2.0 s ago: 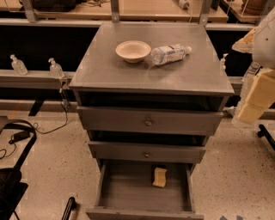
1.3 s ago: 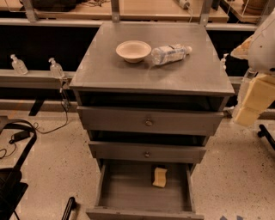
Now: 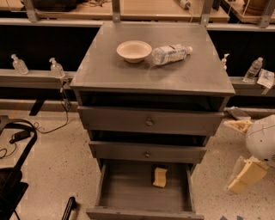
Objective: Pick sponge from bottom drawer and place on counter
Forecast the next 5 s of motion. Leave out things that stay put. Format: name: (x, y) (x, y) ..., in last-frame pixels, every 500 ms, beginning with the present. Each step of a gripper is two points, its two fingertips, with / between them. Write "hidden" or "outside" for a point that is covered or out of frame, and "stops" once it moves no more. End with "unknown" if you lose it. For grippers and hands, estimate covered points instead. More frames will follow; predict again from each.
robot gripper: (224, 123)/(228, 190) (217, 128)/(220, 191) (207, 144)/(205, 200) (204, 152)/(201, 206) (198, 159)/(194, 211) (193, 160)/(186, 208) (188, 164)/(175, 206) (184, 165)/(166, 201) (180, 167)/(157, 196) (179, 168)/(155, 195) (178, 170)/(153, 194)

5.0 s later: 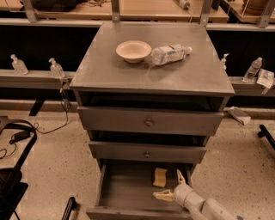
yellow sponge: (160, 177) (160, 177) (160, 177) (160, 177) (160, 177) (160, 177) (159, 177) (156, 176) (155, 178) stops
robot gripper: (178, 170)/(153, 194) (174, 170)/(151, 194) (174, 170)/(151, 191) (176, 170)/(152, 188) (176, 171)/(152, 188) (166, 174)/(153, 184) (164, 175)/(154, 183) (160, 174)/(153, 184) (160, 176)/(153, 187) stops

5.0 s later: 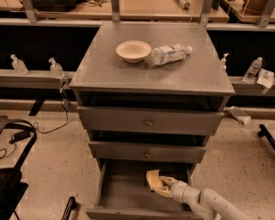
yellow sponge: (155, 180) (155, 180) (156, 179) (156, 176) (156, 171) (159, 162) (165, 144) (170, 124) (175, 108) (177, 96) (178, 84)
robot gripper: (159, 177)/(153, 189) (160, 176)/(155, 188) (160, 174)/(157, 188) (161, 171)/(158, 187) (161, 166)/(159, 183) (163, 156)/(161, 174) (170, 138)/(169, 156) (176, 118)/(175, 137) (180, 101)/(180, 120) (182, 89)/(182, 108) (184, 78)/(182, 96)

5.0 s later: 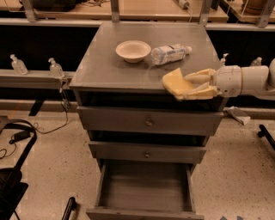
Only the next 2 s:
yellow sponge: (178, 84) (190, 72) (192, 67) (194, 67) (196, 70)
robot gripper: (184, 78)/(182, 96) (196, 67)/(190, 82) (199, 63)/(192, 76) (202, 59)/(193, 76) (208, 55)/(191, 80)

